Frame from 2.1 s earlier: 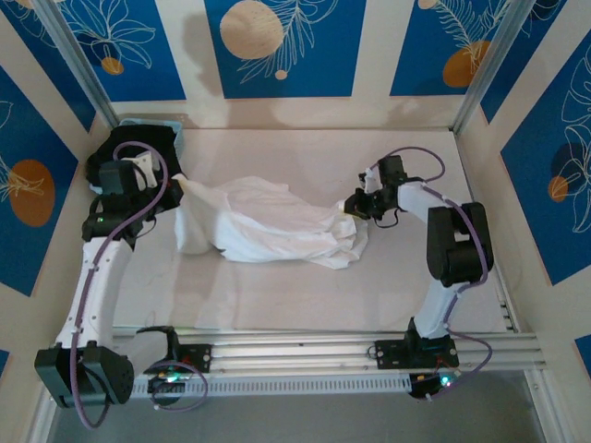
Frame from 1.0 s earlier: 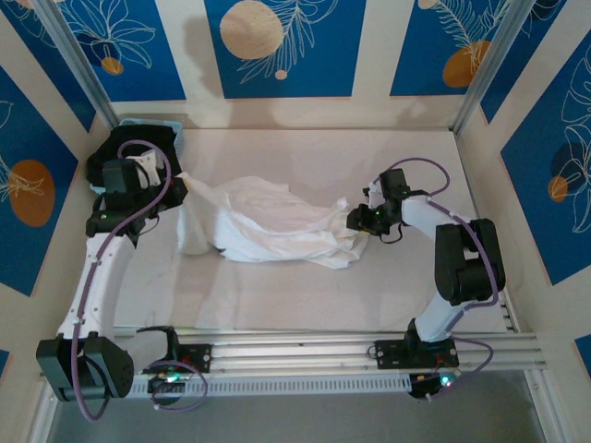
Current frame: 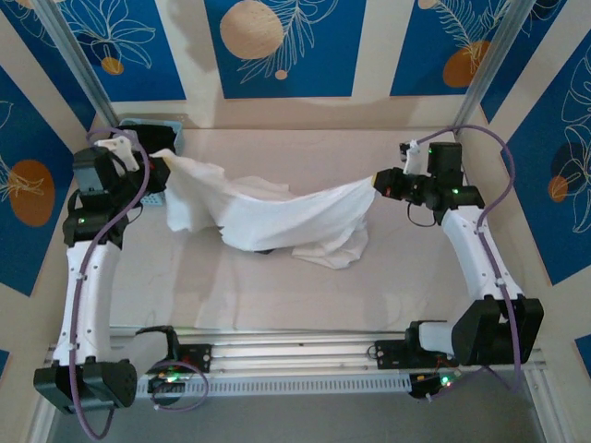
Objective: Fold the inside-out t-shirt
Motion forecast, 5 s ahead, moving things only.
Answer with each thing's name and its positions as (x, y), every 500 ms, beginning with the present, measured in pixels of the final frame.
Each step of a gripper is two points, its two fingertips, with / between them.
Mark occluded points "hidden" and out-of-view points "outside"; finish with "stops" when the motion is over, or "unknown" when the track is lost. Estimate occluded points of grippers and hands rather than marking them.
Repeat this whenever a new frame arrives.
white printed t-shirt: (265, 211) (247, 173) (232, 147) (239, 169) (254, 156) (229, 166) (249, 212) (248, 213) (248, 213) (241, 201) (235, 191)
robot's left gripper: (165, 163)/(165, 163) (141, 131)/(141, 131) (60, 61)/(60, 61) (120, 97)/(120, 97) (129, 87)/(129, 87) (125, 144)/(125, 144) (147, 185)/(147, 185) (150, 184)/(150, 184) (152, 182)/(152, 182) (154, 182)/(154, 182) (98, 124)/(98, 124)
robot's right gripper: (373, 180)/(373, 180) (388, 146)/(388, 146) (446, 85)/(446, 85) (418, 98)/(419, 98) (399, 97)/(399, 98) (371, 182)/(371, 182) (344, 244)/(344, 245) (334, 253)/(340, 256) (334, 254)/(341, 257) (340, 247)/(341, 247) (429, 134)/(430, 134)

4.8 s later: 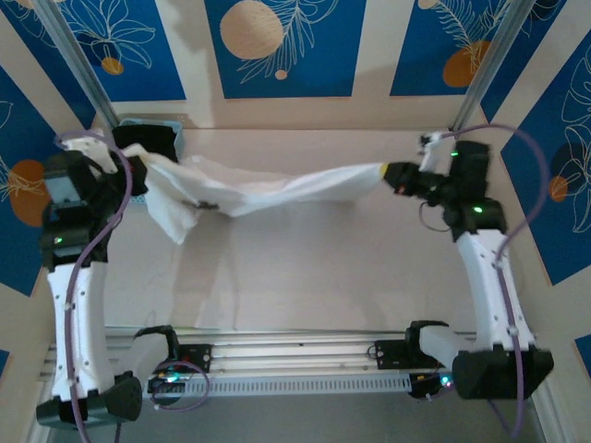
white printed t-shirt: (234, 188) (236, 195) (267, 189) (221, 139) (252, 188) (287, 217) (277, 226) (277, 226) (277, 226) (269, 226) (268, 226)
robot's left gripper: (139, 160)/(139, 160) (62, 113)/(62, 113) (142, 110)/(142, 110) (83, 81)/(83, 81) (59, 76)/(59, 76) (188, 101)/(188, 101) (212, 141)/(228, 138) (298, 240)/(311, 252) (319, 272)/(323, 283) (292, 264)/(292, 264) (277, 262)/(277, 262)
robot's right gripper: (381, 169)/(382, 170) (454, 128)/(455, 128) (413, 111)/(414, 111) (452, 93)/(452, 93) (494, 99)/(495, 99) (410, 105)/(410, 105) (376, 163)/(387, 165) (368, 250)/(380, 251) (378, 254)/(385, 255) (361, 242)/(361, 242) (353, 224)/(360, 225)

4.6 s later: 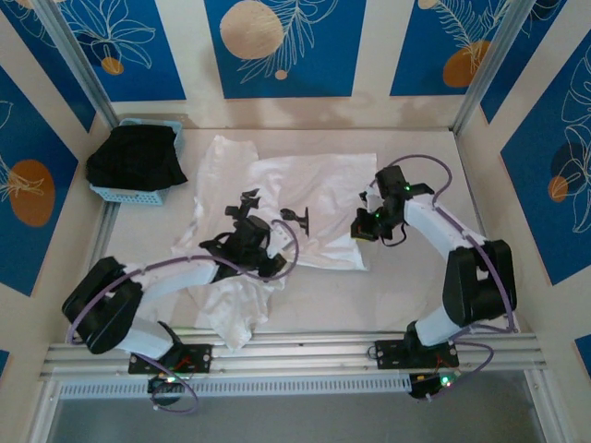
robot's left gripper: (284, 261)/(284, 261) (278, 262)/(278, 262) (278, 264)/(278, 264) (278, 264)/(278, 264) (278, 264)/(278, 264) (279, 265)/(279, 265) (279, 265)/(279, 265) (282, 269)/(282, 269) (296, 260)/(296, 260) (249, 247)/(266, 250) (258, 233)/(275, 232)
robot's right gripper: (353, 236)/(354, 236) (356, 226)/(365, 227) (349, 262)/(362, 261) (361, 258)/(369, 257) (367, 253)/(373, 252) (349, 263)/(360, 261) (366, 256)/(366, 256) (365, 230)/(366, 230) (372, 227)/(372, 227) (397, 209)/(397, 209) (398, 207)/(399, 207)

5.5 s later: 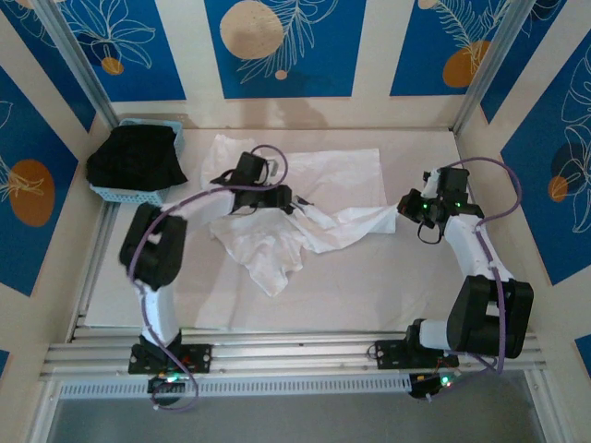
white printed t-shirt: (287, 203) (287, 203) (287, 203) (287, 203) (282, 197) (273, 185) (295, 191) (278, 165) (257, 159) (294, 207) (295, 223)
robot's left gripper: (273, 198)/(289, 198) (261, 282)/(278, 291) (267, 284)/(284, 294) (277, 290)/(279, 291) (245, 244)/(245, 244) (127, 121)/(127, 121) (162, 85)/(162, 85) (139, 68)/(139, 68) (12, 84)/(12, 84) (152, 48)/(152, 48) (230, 106)/(246, 108)
robot's right gripper: (401, 205)/(401, 205) (396, 203)/(397, 203) (395, 203)/(396, 203) (394, 203)/(394, 203) (398, 195)/(398, 195) (459, 131)/(459, 131) (444, 111)/(444, 111) (442, 104)/(443, 104) (491, 126)/(491, 126) (455, 109)/(455, 109) (389, 128)/(396, 129)

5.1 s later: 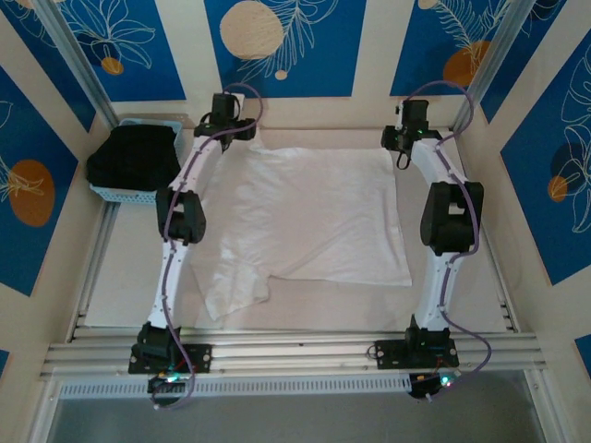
white printed t-shirt: (290, 221) (290, 221) (290, 221) (290, 221) (290, 221) (290, 223) (309, 192) (293, 188) (283, 160) (284, 93) (279, 133)
robot's left gripper: (231, 123)/(250, 124) (208, 169)/(231, 166) (205, 194)/(227, 191) (201, 266)/(226, 262) (203, 302)/(225, 297) (206, 301)/(210, 300) (210, 208)/(210, 208) (103, 81)/(103, 81) (154, 56)/(154, 56) (125, 33)/(125, 33) (74, 40)/(74, 40)
robot's right gripper: (387, 136)/(397, 138) (347, 185)/(358, 187) (356, 208)/(366, 211) (390, 250)/(403, 258) (404, 264)/(417, 276) (404, 278)/(411, 284) (426, 198)/(426, 198) (502, 118)/(503, 118) (466, 78)/(466, 79) (468, 70)/(469, 70) (507, 84)/(507, 84)

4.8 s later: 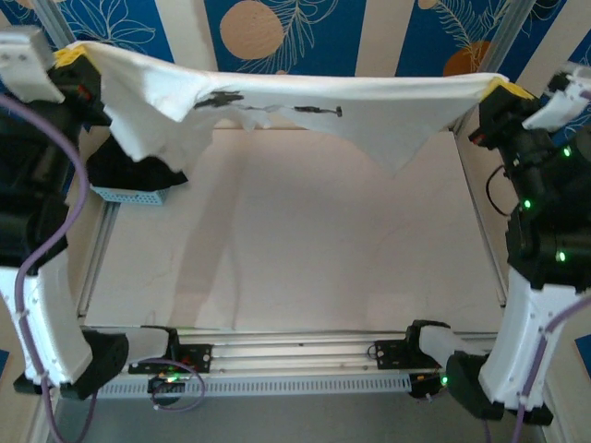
white printed t-shirt: (269, 108) (290, 161) (296, 194) (289, 209) (283, 221) (283, 221) (283, 221) (290, 212) (309, 197) (321, 202) (308, 170)
robot's left gripper: (83, 47)/(83, 47) (140, 36)/(140, 36) (213, 103)/(227, 101) (206, 190)/(225, 185) (218, 247)/(239, 244) (211, 299)/(232, 297) (219, 319)/(233, 320) (227, 316)/(227, 316) (184, 169)/(184, 169) (132, 90)/(132, 90) (174, 86)/(174, 86)
robot's right gripper: (497, 80)/(497, 81) (476, 68)/(477, 69) (398, 107)/(409, 111) (373, 218)/(386, 224) (386, 268)/(399, 275) (391, 265)/(392, 266) (391, 259)/(392, 260) (396, 254)/(396, 254) (440, 163)/(441, 163) (504, 121)/(505, 122) (446, 104)/(447, 104)

